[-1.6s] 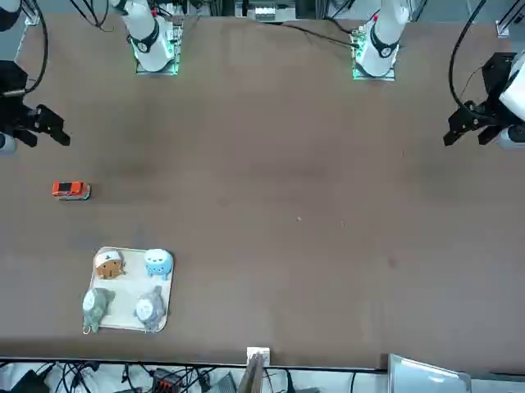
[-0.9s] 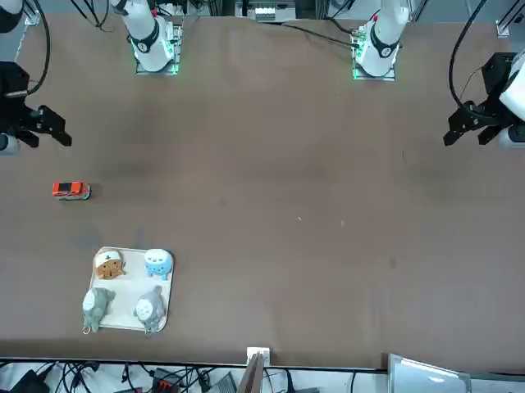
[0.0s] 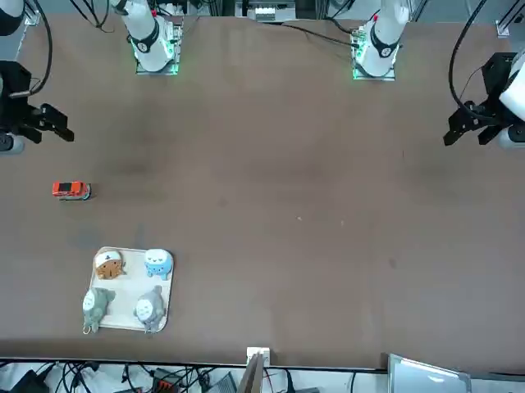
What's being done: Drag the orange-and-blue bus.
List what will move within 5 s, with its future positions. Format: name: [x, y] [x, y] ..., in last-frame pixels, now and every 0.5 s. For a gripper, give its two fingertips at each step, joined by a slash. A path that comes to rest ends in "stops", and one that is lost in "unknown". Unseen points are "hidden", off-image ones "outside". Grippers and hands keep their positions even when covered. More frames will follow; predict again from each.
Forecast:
orange-and-blue toy bus: [71, 191] [71, 191] [71, 191] [71, 191] [71, 191] [71, 191] [71, 191] [71, 191] [72, 191] [72, 191] [83, 193]
left gripper: [72, 139]/[39, 141] [49, 127]/[17, 125] [28, 119]/[1, 119] [20, 129]/[10, 144] [35, 152]/[46, 179] [62, 178]/[64, 205] [66, 174]/[64, 201] [69, 173]/[66, 199] [72, 175]/[68, 199] [74, 179]/[69, 199] [84, 183]/[80, 201]

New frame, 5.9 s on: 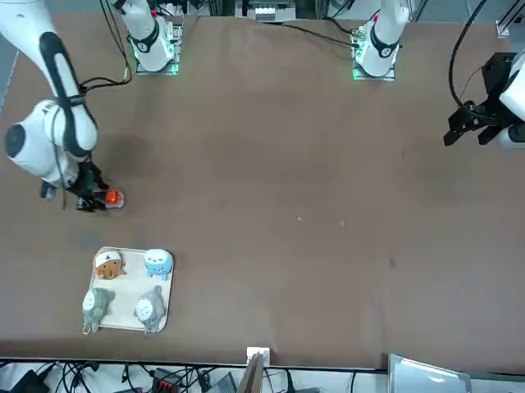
orange-and-blue toy bus: [107, 199] [132, 203] [153, 204] [173, 203] [184, 201] [191, 201] [194, 200] stops
left gripper: [107, 188]/[104, 207] [133, 192]/[130, 212] [154, 192]/[151, 213] [173, 191]/[170, 213] [185, 190]/[181, 211] [192, 190]/[189, 210] [194, 188]/[192, 210] [198, 183]/[193, 211] [197, 180]/[191, 208] [189, 178]/[181, 202] [164, 174]/[162, 197]

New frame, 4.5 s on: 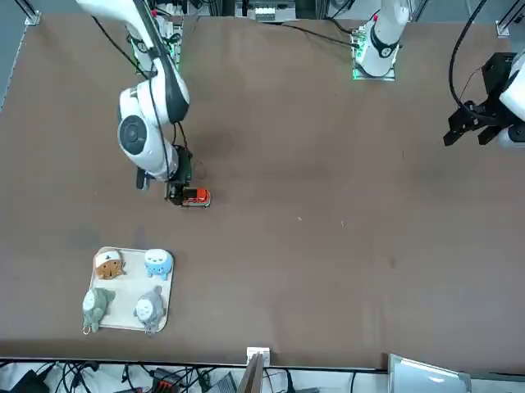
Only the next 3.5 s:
left gripper: [189, 178]/[181, 202] [164, 174]/[162, 197] [139, 177]/[131, 190] [108, 167]/[89, 176] [78, 157]/[46, 163] [74, 136]/[40, 144] stops

